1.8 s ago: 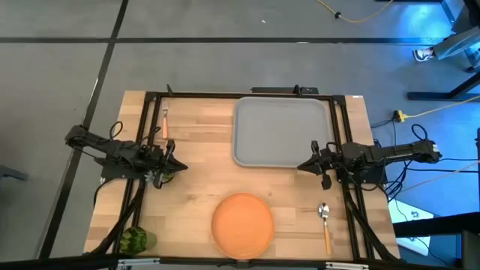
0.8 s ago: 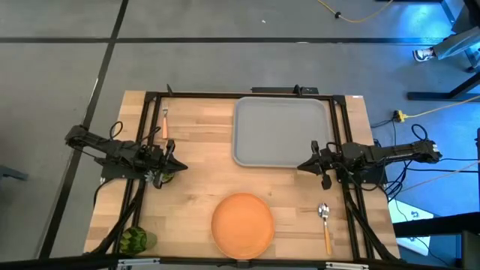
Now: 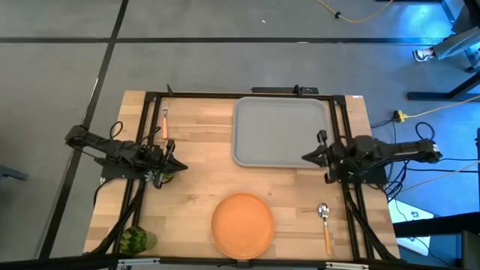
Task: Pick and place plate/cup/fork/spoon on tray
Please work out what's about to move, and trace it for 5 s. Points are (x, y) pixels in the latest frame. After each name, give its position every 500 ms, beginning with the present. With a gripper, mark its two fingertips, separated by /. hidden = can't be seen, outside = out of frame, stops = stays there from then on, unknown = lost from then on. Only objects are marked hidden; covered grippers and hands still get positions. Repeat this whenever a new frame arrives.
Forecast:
robot's right gripper: (302, 158)/(302, 157) (306, 155)/(305, 155) (287, 162)/(287, 161) (276, 169)/(276, 168) (270, 173)/(271, 172) (266, 174)/(266, 171) (261, 181)/(261, 177) (263, 189)/(263, 185) (283, 191)/(284, 188) (320, 210)/(322, 208) (328, 216)/(331, 215)

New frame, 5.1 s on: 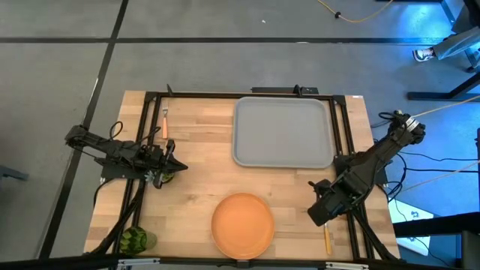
spoon with orange handle: (325, 227) (325, 227) (325, 227) (325, 227) (325, 227) (325, 227) (325, 227) (322, 227) (315, 219) (309, 204) (310, 181)
robot's right gripper: (329, 217)/(332, 215) (330, 217)/(333, 216) (326, 223)/(330, 222) (326, 225)/(331, 225) (323, 223)/(327, 223) (322, 223)/(326, 222) (323, 222)/(324, 222) (320, 223)/(321, 223) (311, 218)/(312, 218) (301, 201)/(302, 200) (304, 175)/(305, 174)

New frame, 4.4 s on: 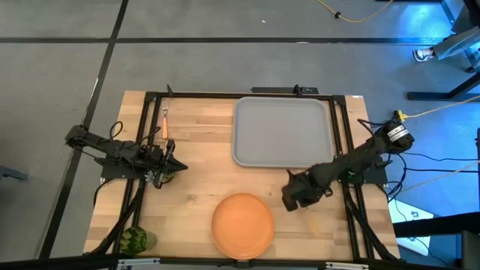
spoon with orange handle: (308, 208) (310, 185) (312, 163) (313, 140) (317, 136) (318, 134) (317, 131) (317, 130) (317, 132) stops
robot's right gripper: (304, 205)/(304, 205) (302, 180)/(303, 180) (306, 153)/(306, 153) (312, 137)/(313, 137) (317, 133)/(317, 133) (316, 131)/(318, 131) (315, 130)/(318, 130) (314, 131)/(316, 131) (315, 130)/(318, 130) (313, 132)/(317, 132) (307, 136)/(307, 136)

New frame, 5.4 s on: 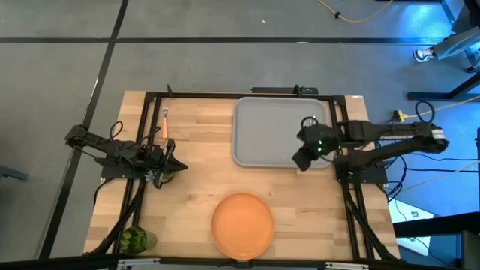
orange plate: (242, 226) (242, 226) (242, 226) (242, 226) (242, 226) (242, 226) (242, 226) (243, 225) (243, 224) (247, 224) (253, 223)
robot's left gripper: (188, 168)/(188, 168) (181, 157)/(181, 157) (174, 136)/(174, 136) (159, 114)/(159, 114) (152, 106)/(152, 106) stops
robot's right gripper: (292, 159)/(292, 159) (280, 167)/(280, 167) (279, 165)/(279, 165) (279, 165)/(279, 165) (279, 166)/(279, 166) (279, 172)/(280, 169) (264, 192)/(265, 189) (257, 196)/(258, 193) (258, 199)/(259, 195) stops

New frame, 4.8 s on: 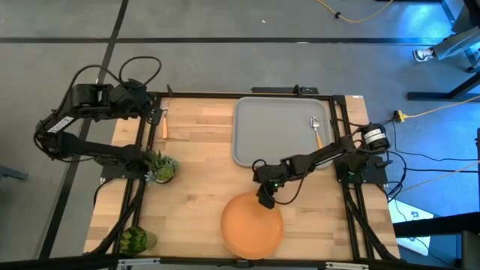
orange plate: (252, 225) (255, 221) (261, 186) (267, 151) (272, 131) (275, 132) stops
robot's left gripper: (152, 105)/(152, 105) (152, 105)/(152, 105) (152, 106)/(152, 106) (152, 106)/(152, 106) (152, 106)/(152, 106) (153, 105)/(153, 105) (153, 105)/(153, 105) (158, 118)/(158, 118) (161, 129)/(161, 129) stops
robot's right gripper: (257, 196)/(257, 195) (259, 188)/(259, 188) (266, 160)/(266, 160) (271, 124)/(271, 124) (289, 112)/(289, 112) (292, 117)/(292, 117) (293, 118)/(296, 116) (287, 99)/(290, 96) (277, 124)/(278, 120) (293, 145)/(296, 142) (305, 154)/(308, 151)

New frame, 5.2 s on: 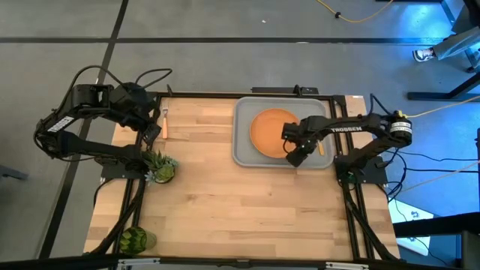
spoon with orange handle: (317, 134) (317, 134) (317, 134) (317, 134) (317, 135) (311, 144) (311, 154) (310, 161) stops
orange plate: (277, 133) (277, 133) (277, 133) (277, 133) (275, 133) (269, 139) (266, 147) (266, 154) stops
gray tray: (282, 132) (282, 132) (282, 132) (282, 132) (281, 133) (274, 140) (271, 149) (271, 155) stops
robot's right gripper: (301, 157)/(304, 154) (295, 162)/(298, 159) (292, 164)/(295, 160) (290, 161)/(293, 158) (289, 164)/(291, 160) (281, 172)/(283, 168) (278, 182)/(280, 178) (277, 191)/(278, 187) (251, 173)/(253, 169) (225, 174)/(226, 169) (227, 173)/(228, 169)

